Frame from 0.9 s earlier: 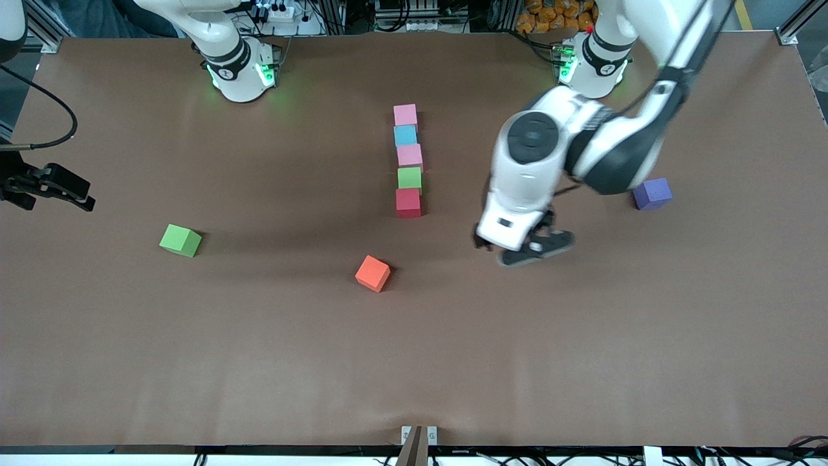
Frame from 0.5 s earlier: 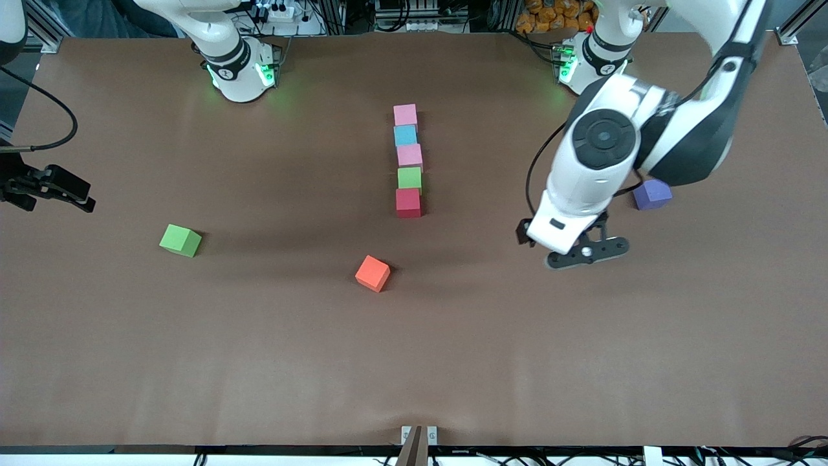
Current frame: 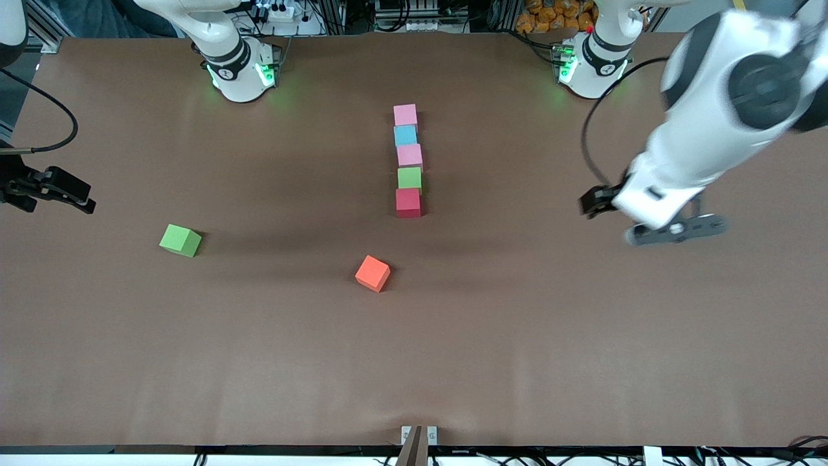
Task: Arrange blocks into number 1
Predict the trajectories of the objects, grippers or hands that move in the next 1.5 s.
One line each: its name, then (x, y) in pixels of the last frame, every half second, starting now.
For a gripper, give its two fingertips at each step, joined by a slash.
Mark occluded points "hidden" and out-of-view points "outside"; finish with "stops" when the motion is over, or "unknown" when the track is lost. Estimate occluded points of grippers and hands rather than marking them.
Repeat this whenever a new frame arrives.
robot's left gripper: (592, 214)/(642, 207) (699, 172)/(756, 164) (712, 143)/(772, 142) (721, 135)/(781, 134)

